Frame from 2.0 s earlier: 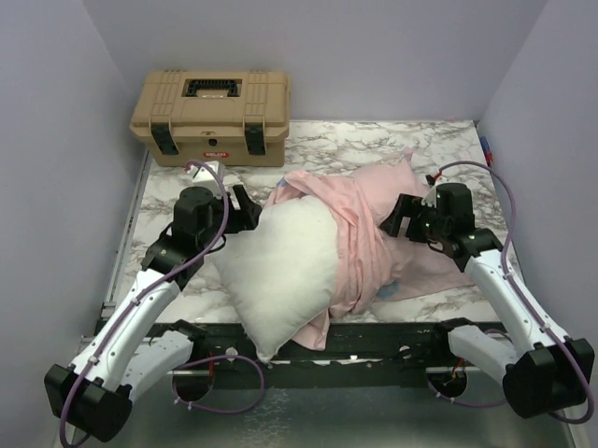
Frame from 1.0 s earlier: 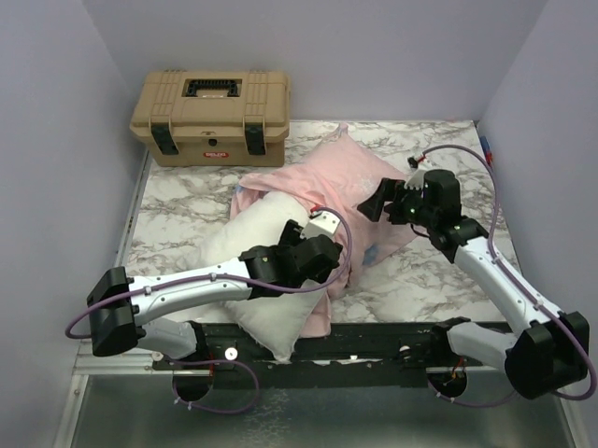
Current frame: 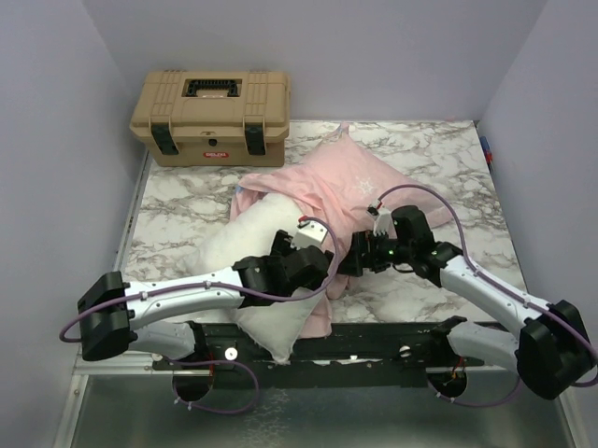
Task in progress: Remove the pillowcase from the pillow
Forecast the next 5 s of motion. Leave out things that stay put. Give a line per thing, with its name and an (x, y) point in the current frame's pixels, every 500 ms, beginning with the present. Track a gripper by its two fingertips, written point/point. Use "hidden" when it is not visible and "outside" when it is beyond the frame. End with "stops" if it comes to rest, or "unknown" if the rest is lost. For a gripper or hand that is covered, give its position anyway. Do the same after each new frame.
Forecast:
white pillow: (303, 237) (303, 237) (295, 236) (298, 244) (303, 249) (315, 265) (315, 269) (315, 271) (313, 276) (312, 278) (307, 262)
pink and purple pillowcase: (340, 203) (340, 203) (338, 198) (359, 205) (365, 207) (367, 208) (367, 208) (365, 209) (365, 212) (368, 214) (389, 216)
robot's left gripper: (289, 256)/(318, 270) (305, 264)/(306, 264) (283, 242)/(283, 242) (258, 229)/(258, 229) (266, 238)/(269, 239) (256, 219)/(287, 230) (257, 211)/(287, 214) (282, 232)/(301, 234) (293, 238)/(293, 238) (289, 238)/(289, 238) (282, 222)/(282, 222)
robot's right gripper: (337, 270)/(356, 264) (338, 270)/(353, 267) (353, 240)/(353, 240) (411, 206)/(411, 206) (415, 212)/(416, 213) (414, 211)/(434, 224) (409, 206)/(435, 217) (361, 204)/(387, 203) (298, 211)/(322, 193) (316, 206)/(323, 201) (402, 163)/(402, 163)

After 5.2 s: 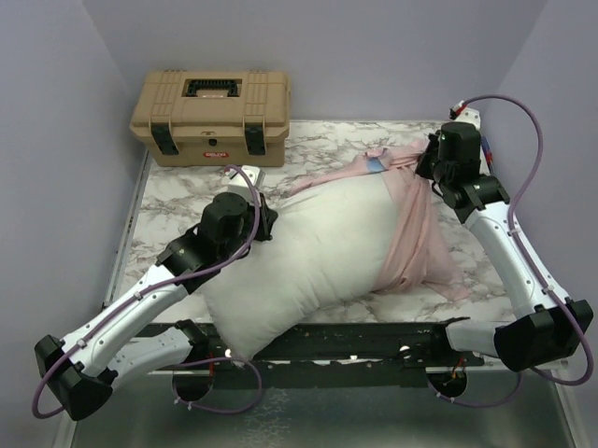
white pillow: (305, 251) (282, 239) (265, 233) (264, 233) (264, 233) (263, 233) (260, 230) (248, 233) (231, 237) (225, 238) (224, 239)
pink and purple pillowcase: (404, 217) (376, 213) (350, 213) (348, 213) (347, 212) (342, 210) (345, 208) (366, 211) (380, 225) (384, 237) (388, 242)
robot's left gripper: (273, 212)/(273, 212) (240, 206)/(240, 207) (235, 208)/(259, 214) (294, 227)/(316, 242) (295, 236)/(315, 249) (302, 243)/(302, 243) (283, 233)/(283, 233) (261, 230)/(261, 230) (234, 236)/(234, 236) stops
robot's right gripper: (424, 158)/(424, 158) (391, 162)/(400, 164) (380, 196)/(398, 199) (372, 236)/(391, 239) (361, 249)/(379, 249) (347, 257)/(360, 258) (373, 238)/(373, 238) (425, 211)/(425, 211) (454, 201)/(456, 202) (387, 193)/(414, 195) (341, 195)/(362, 196)

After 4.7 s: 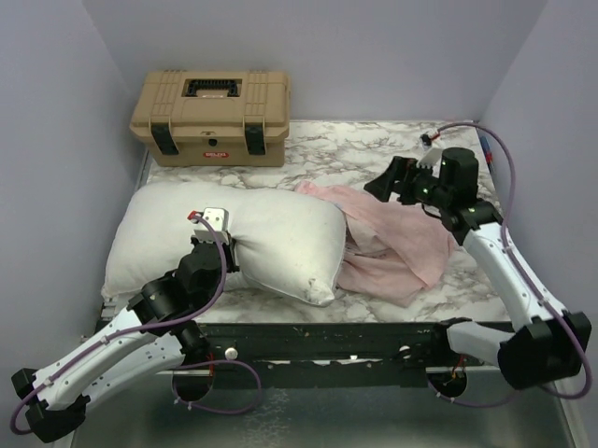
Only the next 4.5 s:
white pillow: (224, 239) (224, 239) (223, 239) (223, 239) (222, 239) (222, 243) (224, 250) (227, 254) stops
pink and purple pillowcase: (388, 242) (389, 242) (393, 243) (424, 201) (422, 203) (411, 207) (405, 208) stops
robot's left gripper: (232, 238)/(232, 238) (232, 238)/(232, 238) (231, 238)/(231, 238) (229, 237)/(229, 237) (228, 237)/(228, 237) (224, 236)/(226, 236) (209, 229)/(225, 228) (168, 221)/(196, 218) (147, 232)/(174, 225) (140, 236)/(167, 225)
robot's right gripper: (365, 187)/(389, 187) (335, 199)/(355, 202) (361, 202)/(361, 202) (449, 134)/(449, 134) (427, 144)/(427, 144) (380, 222)/(384, 224) (394, 198)/(418, 203) (469, 203)/(506, 213) (469, 220)/(506, 233) (466, 218)/(502, 231)

